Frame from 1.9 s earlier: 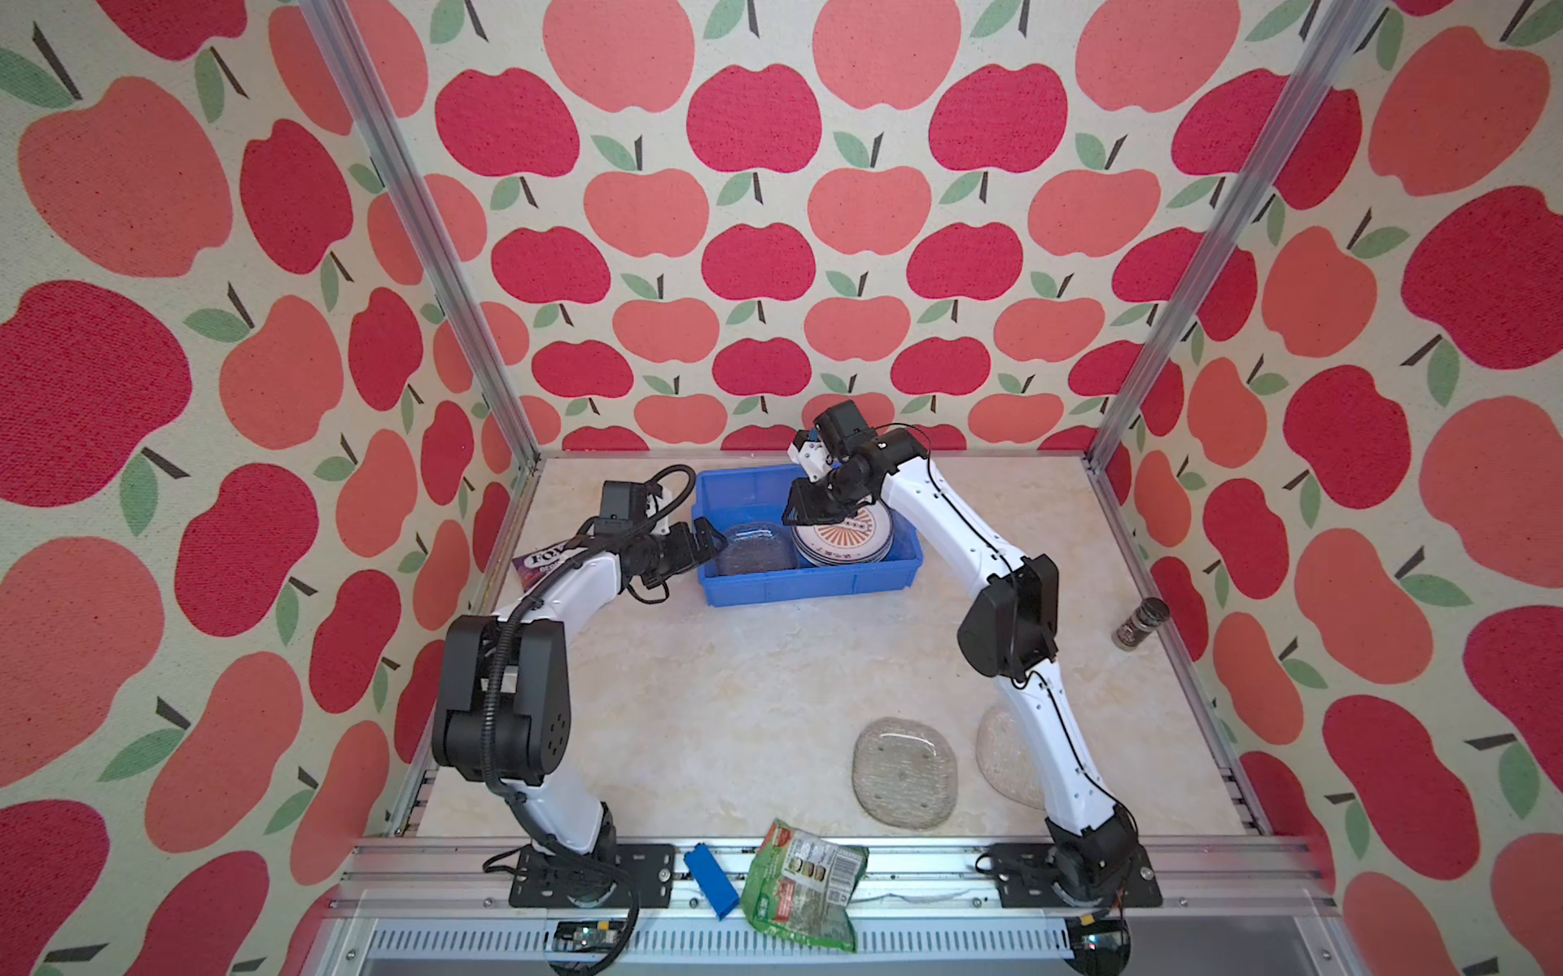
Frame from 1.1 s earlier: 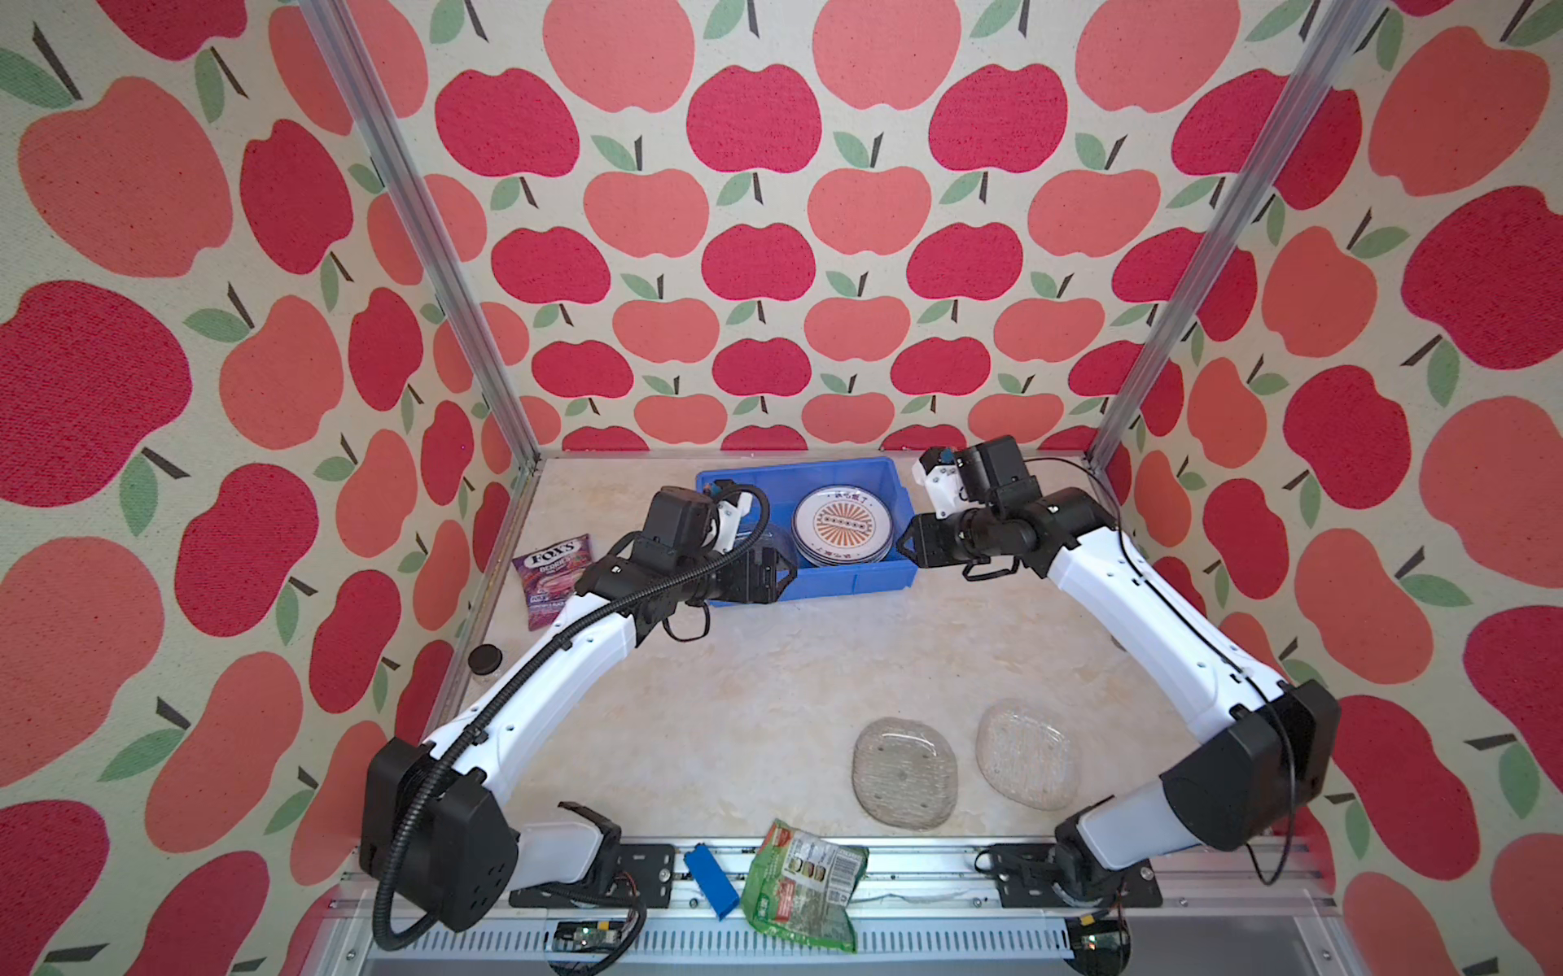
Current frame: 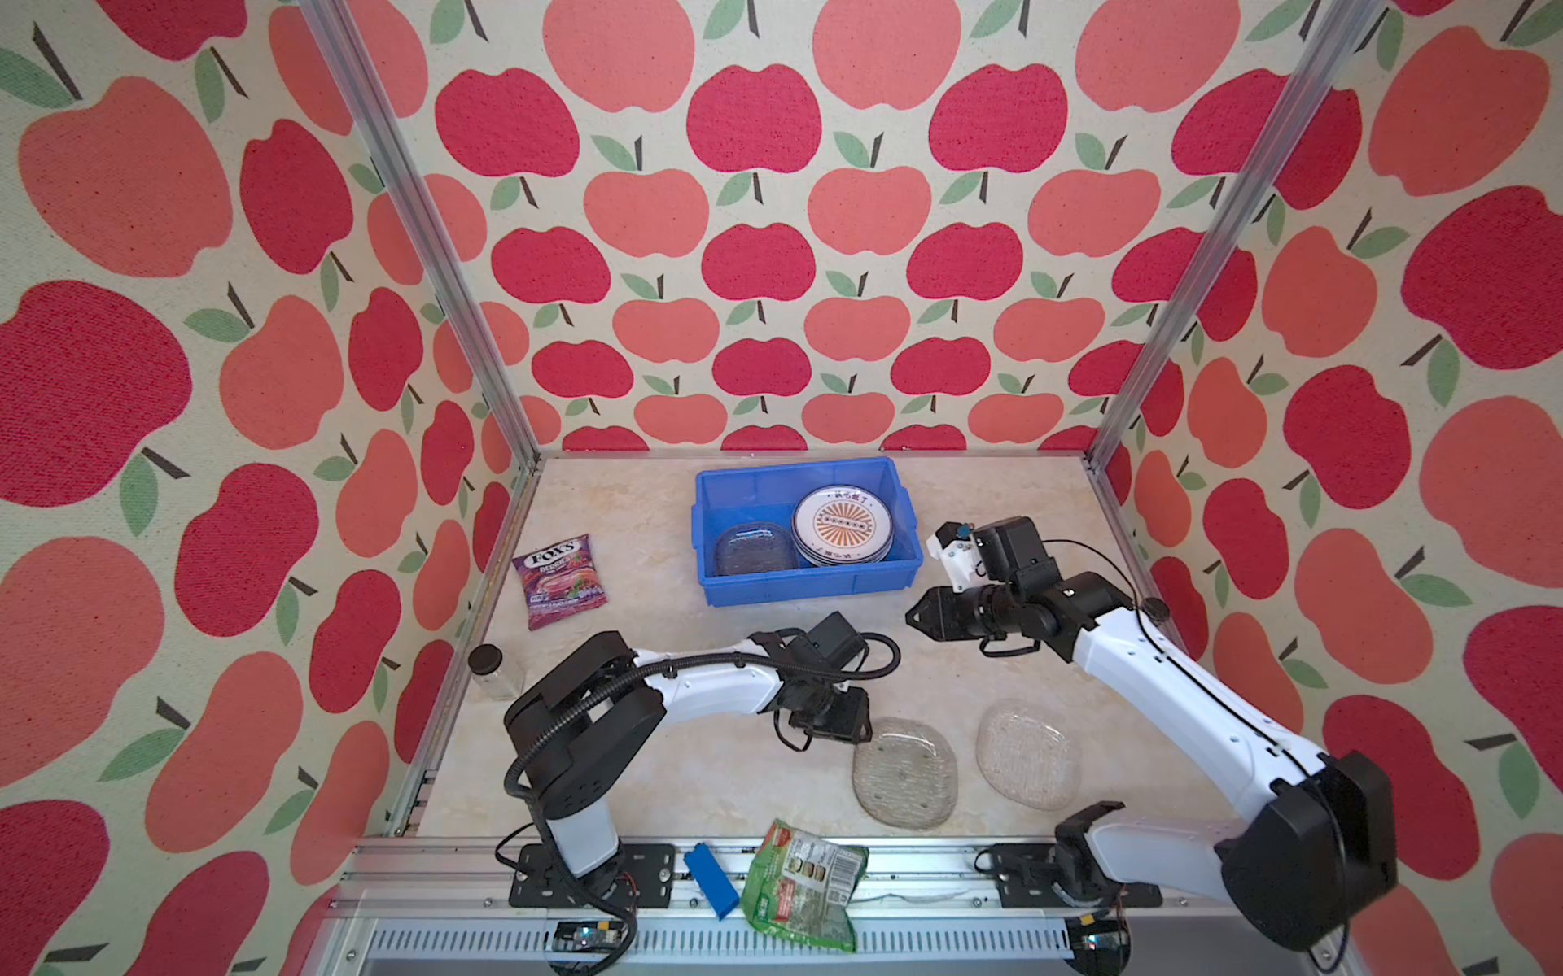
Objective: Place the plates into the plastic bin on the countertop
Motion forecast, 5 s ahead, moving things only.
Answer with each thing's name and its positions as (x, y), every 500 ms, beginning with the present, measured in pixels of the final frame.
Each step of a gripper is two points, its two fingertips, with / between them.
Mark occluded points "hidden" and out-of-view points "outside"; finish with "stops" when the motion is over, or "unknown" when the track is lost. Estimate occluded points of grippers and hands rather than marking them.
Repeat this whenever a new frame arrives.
smoky glass plate: (904, 773) (904, 773) (904, 773) (888, 708) (821, 524) (752, 522) (757, 534) (752, 539) stops
left gripper: (862, 739)/(869, 730) (864, 744)/(872, 734) (864, 744)/(869, 737) (841, 689)/(847, 680) (775, 522)/(775, 510) (716, 508)/(720, 498) (725, 520)/(733, 512) (720, 522)/(728, 515) (737, 542)/(752, 536) (820, 590)/(836, 580) (902, 637)/(919, 624)
right gripper: (906, 615)/(916, 627) (906, 617)/(916, 627) (909, 617)/(918, 630) (917, 598)/(924, 610) (928, 535)/(935, 550) (913, 515)/(921, 529) (911, 512)/(921, 527) (909, 512)/(916, 527) (916, 523)/(925, 539) (960, 555)/(970, 574) (1005, 587)/(1015, 608)

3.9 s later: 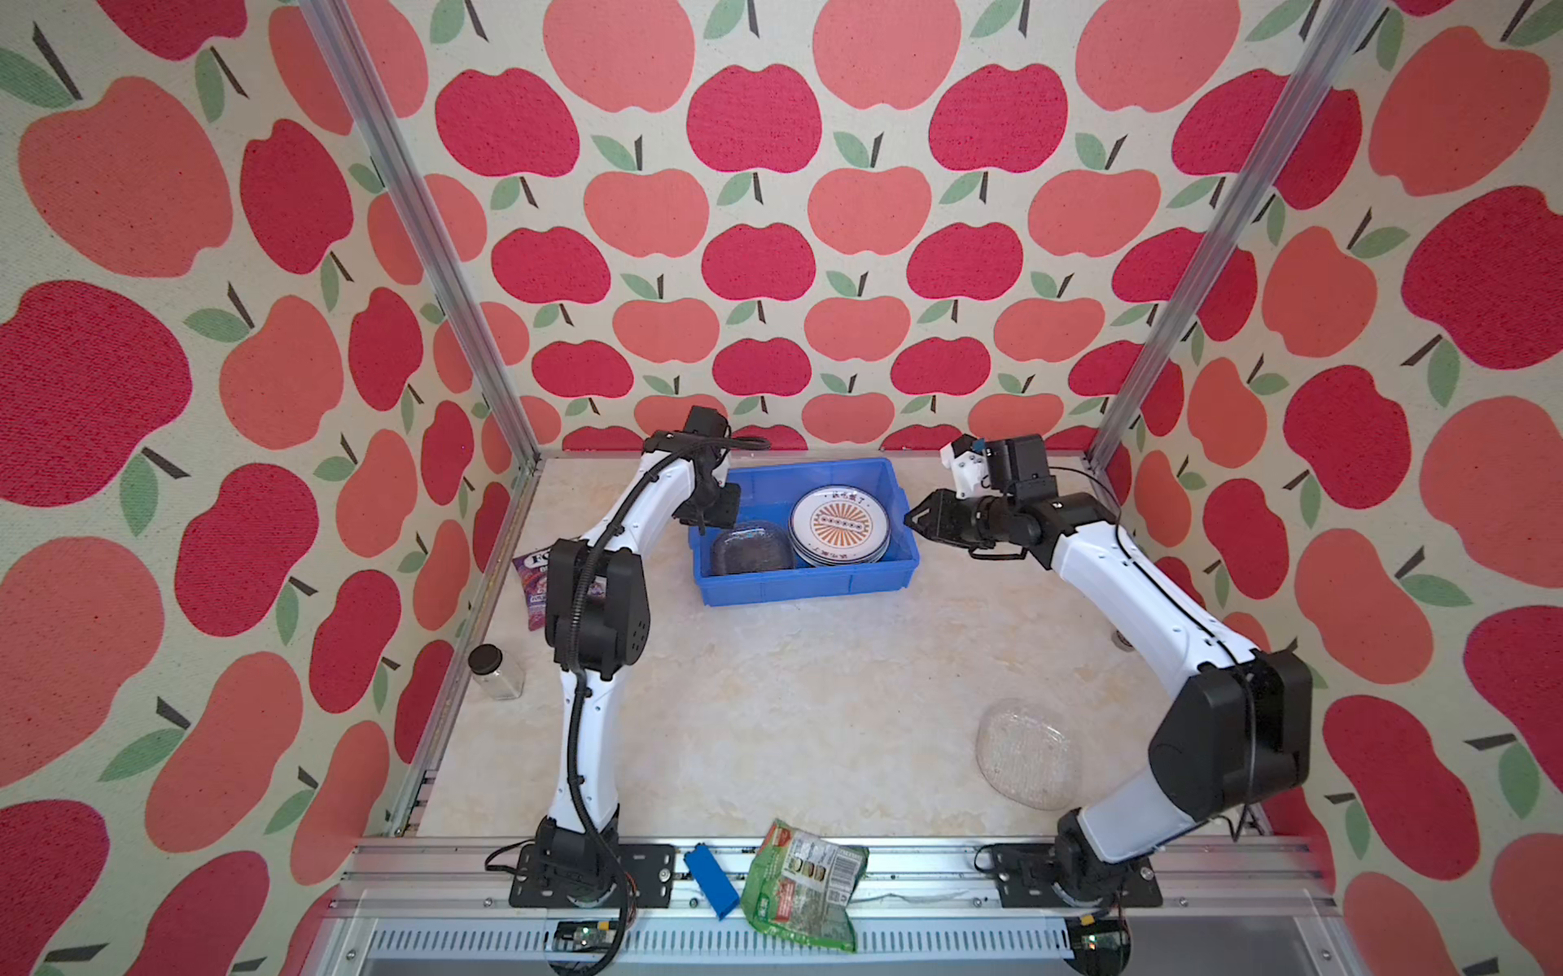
clear glass plate: (1028, 754) (1028, 754) (1028, 754) (1028, 754) (1028, 754) (1028, 754) (1028, 754) (1020, 750) (994, 739) (931, 609) (790, 520)
left gripper: (716, 529)/(730, 525) (798, 577)/(814, 569) (880, 625)/(897, 612) (946, 674)/(965, 660) (975, 703)/(991, 692) (992, 727)/(1006, 717) (988, 728)/(998, 721) (975, 723)/(984, 718) (946, 710)/(956, 705) (882, 593)/(891, 586) (745, 510)/(755, 503)
right gripper: (904, 515)/(913, 529) (948, 547)/(958, 564) (993, 579)/(1003, 599) (1025, 607)/(1034, 629) (1033, 619)/(1041, 641) (1042, 630)/(1050, 652) (1040, 631)/(1049, 654) (1038, 627)/(1047, 652) (1044, 621)/(1052, 645) (1041, 565)/(1046, 588) (1021, 520)/(1028, 540)

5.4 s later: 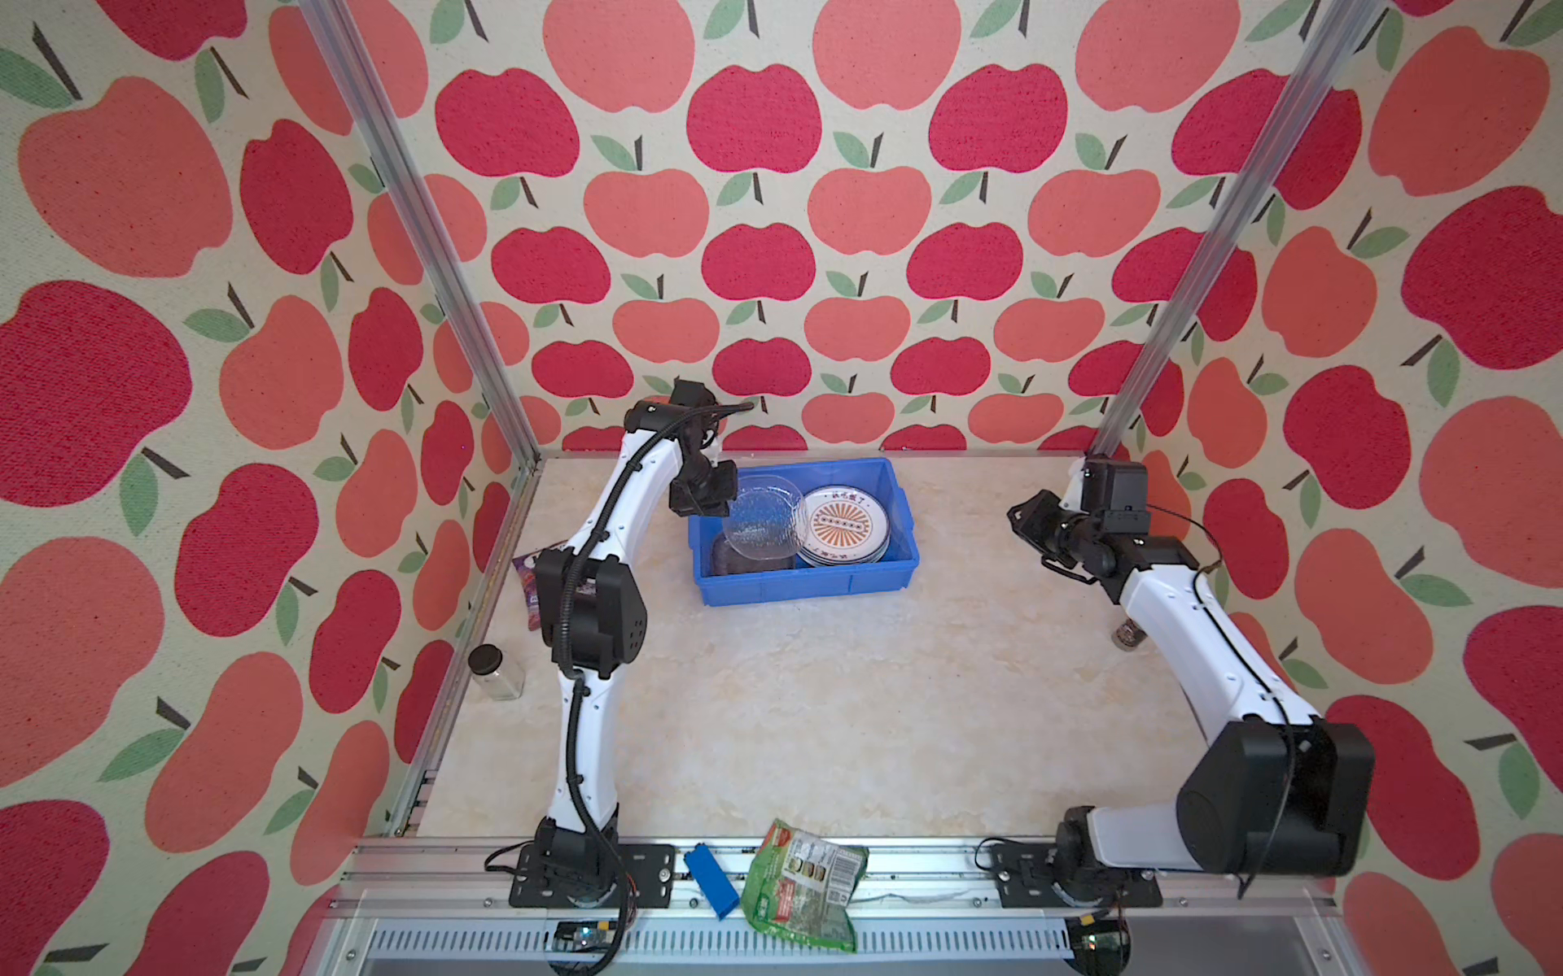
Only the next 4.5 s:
clear glass plate: (764, 522) (754, 536) (747, 546) stops
left gripper: (723, 512)/(733, 505) (712, 528)/(722, 523) (708, 536)/(722, 531) (711, 522)/(728, 516) (735, 480)/(738, 449) (692, 539)/(690, 502) (655, 611)/(647, 576) (635, 647)/(623, 613) (635, 628)/(623, 596) (635, 610)/(623, 578)
right gripper: (1009, 510)/(1016, 529) (1003, 508)/(1011, 526) (997, 506)/(1006, 523) (982, 498)/(992, 515) (942, 491)/(954, 510) (931, 500)/(940, 528) (943, 532)/(946, 564) (960, 558)/(959, 593) (980, 570)/(977, 605) (999, 581)/(994, 617)

